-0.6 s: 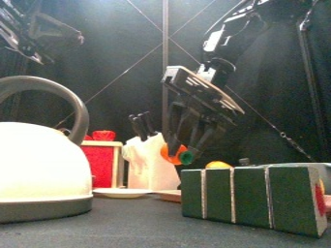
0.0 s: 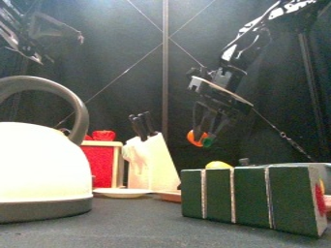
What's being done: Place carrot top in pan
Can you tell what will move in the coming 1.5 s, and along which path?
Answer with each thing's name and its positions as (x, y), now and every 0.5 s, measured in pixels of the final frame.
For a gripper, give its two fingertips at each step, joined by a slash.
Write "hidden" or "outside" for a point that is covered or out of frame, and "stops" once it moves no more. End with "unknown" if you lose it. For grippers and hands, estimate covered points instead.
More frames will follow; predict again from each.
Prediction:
orange toy carrot top with green stem: (199, 139) (206, 154) hidden hidden
right gripper: (197, 140)/(209, 142) (206, 157)/(217, 157) (207, 169)/(218, 169) (206, 172)/(221, 173)

